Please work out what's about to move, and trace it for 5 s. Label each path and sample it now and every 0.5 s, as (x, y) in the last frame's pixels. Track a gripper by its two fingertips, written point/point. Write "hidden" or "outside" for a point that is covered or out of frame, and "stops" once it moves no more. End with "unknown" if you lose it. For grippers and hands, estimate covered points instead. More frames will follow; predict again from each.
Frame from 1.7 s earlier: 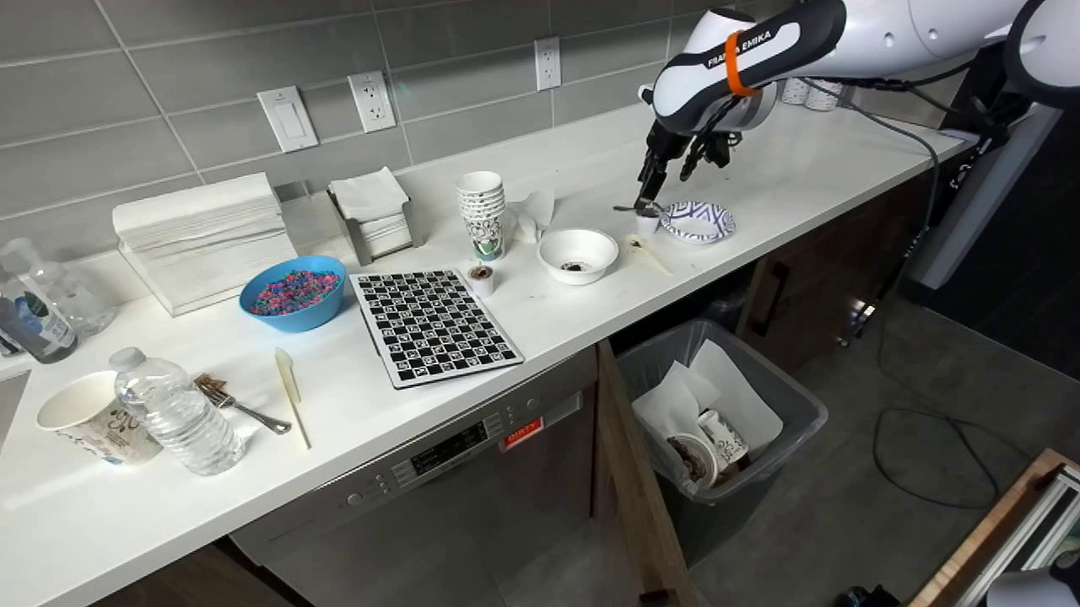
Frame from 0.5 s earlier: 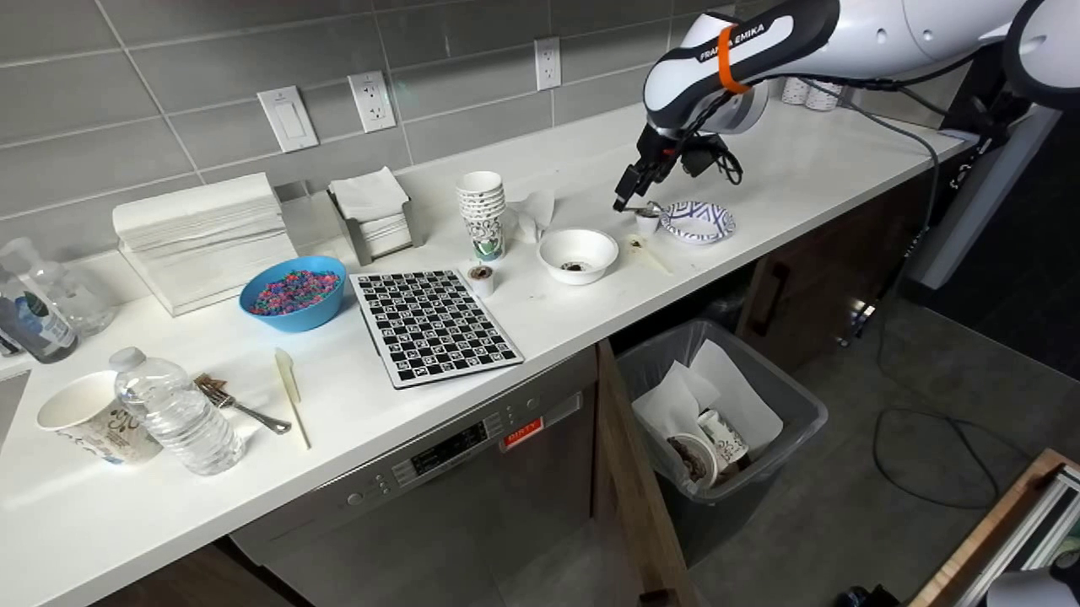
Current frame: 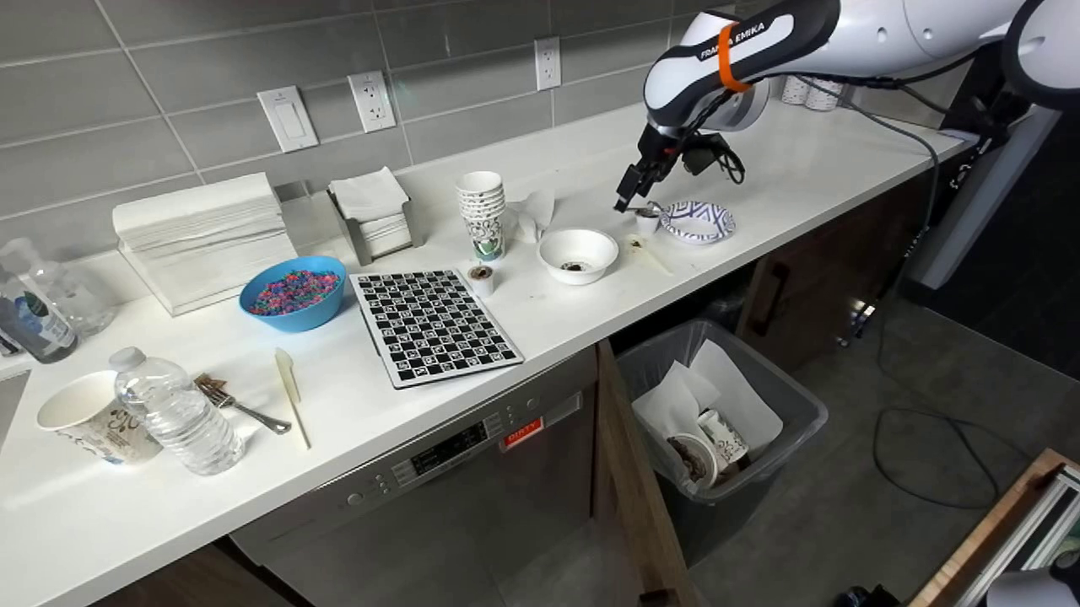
gripper: (640, 195)/(621, 210) (648, 220)/(625, 230) (658, 245)/(631, 259) (659, 241)/(632, 256) (650, 240)/(629, 251) (654, 239)/(626, 252) (658, 247)/(632, 258) (653, 254)/(643, 257) (651, 253)/(646, 254) (649, 250)/(645, 252) (649, 235)/(645, 238)

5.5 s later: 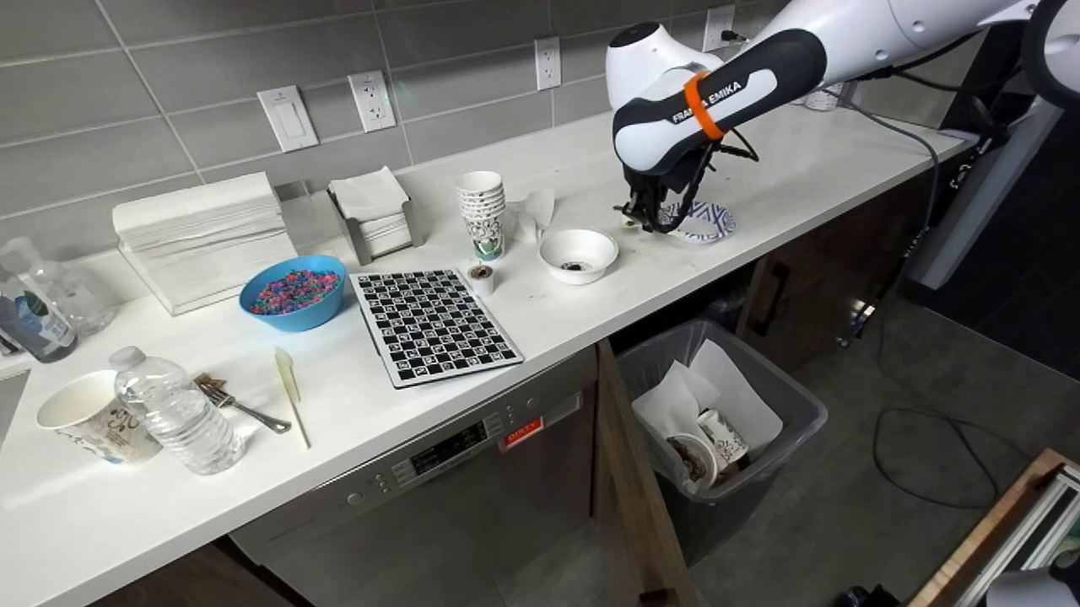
cream plastic spoon: (643, 228) (637, 221) (628, 216) (620, 211) (616, 212) (613, 213) (611, 214) (611, 214) (611, 213) (603, 203) (594, 192)
gripper: (652, 224)/(649, 229) (643, 216)/(641, 221) (630, 207)/(629, 213) (626, 204)/(626, 210) (617, 207)/(618, 213) (617, 206)/(618, 212) (617, 206)/(618, 212) (617, 206)/(618, 212) (617, 205)/(618, 211) (612, 196)/(613, 202) (600, 179)/(602, 185)

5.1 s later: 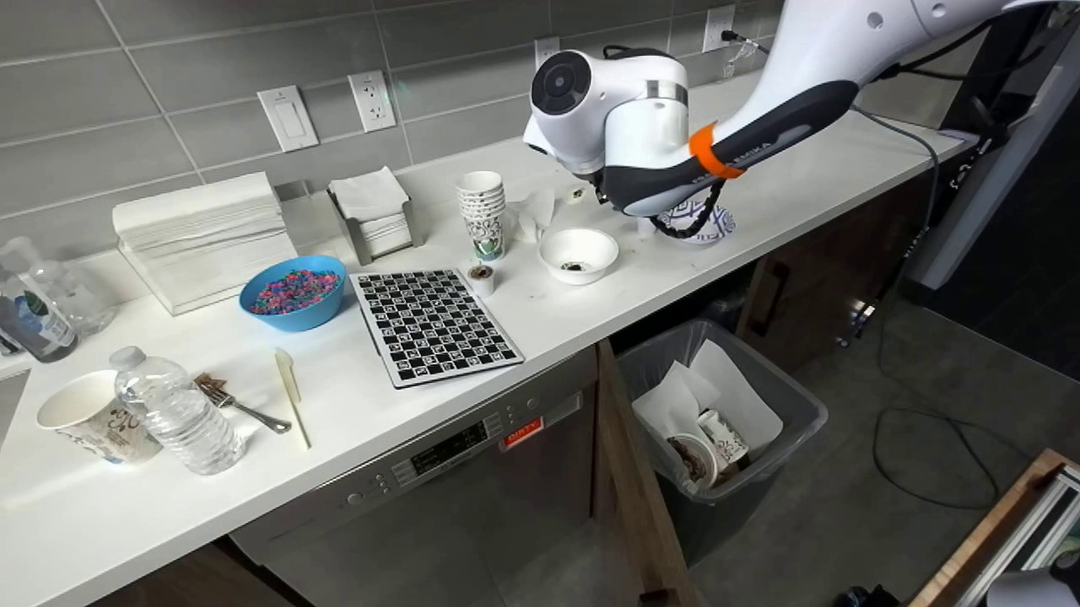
cream plastic spoon: (592, 191) hidden hidden hidden hidden hidden hidden (587, 118) (584, 114) (589, 108) (604, 105)
gripper: (598, 177)/(600, 183) (601, 167)/(605, 173) (608, 164)/(613, 169) (613, 156)/(619, 160) (608, 140)/(615, 143) (604, 129)/(611, 132) (602, 129)/(608, 132) (589, 125)/(596, 127) (581, 115)/(589, 116) (584, 111)/(592, 112) (600, 110)/(607, 113)

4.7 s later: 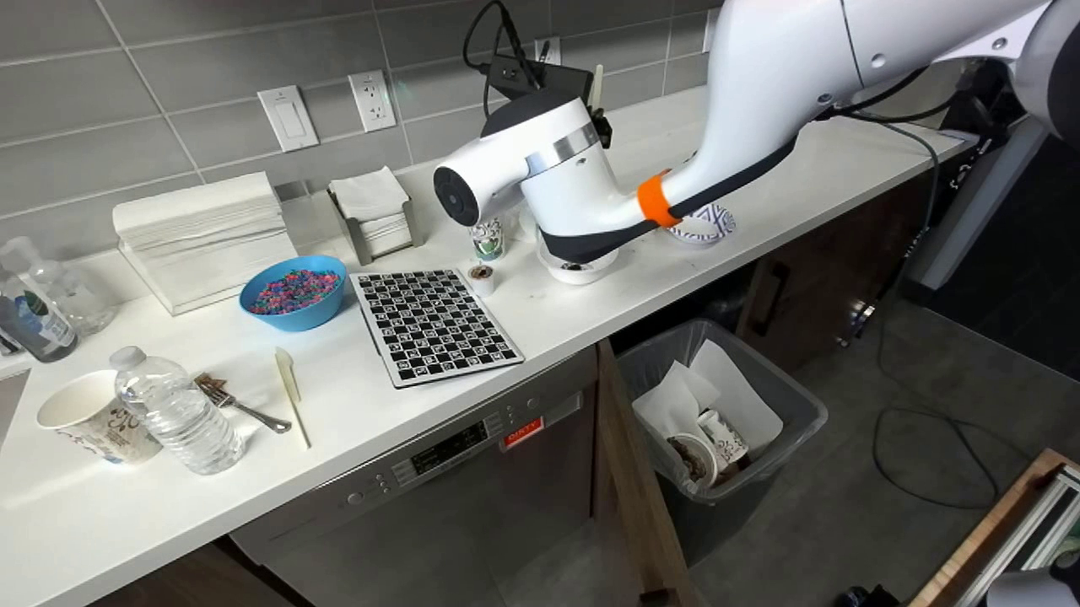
cream plastic spoon: (592, 106) (604, 105) hidden hidden hidden hidden (642, 176) (639, 195) (637, 220) (637, 232) (638, 235)
gripper: (590, 109)/(598, 110) (601, 113)/(607, 117) (610, 130)/(615, 135) (622, 150)/(626, 155) (636, 157)/(637, 164) (643, 164)/(642, 171) (647, 165)/(646, 172) (646, 195)/(644, 200) (641, 217)/(639, 222) (641, 231)/(639, 235) (642, 235)/(640, 239)

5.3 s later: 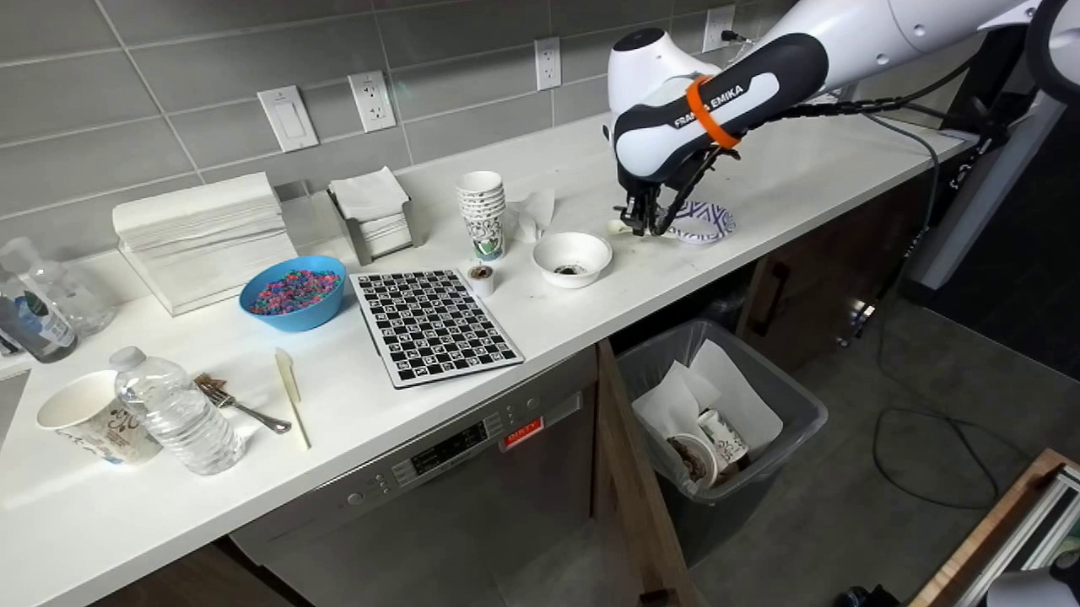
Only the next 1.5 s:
cream plastic spoon: (638, 231) (638, 251) stops
gripper: (641, 228)/(639, 233) (645, 224)/(638, 239) (645, 208)/(630, 238) (632, 187)/(616, 221)

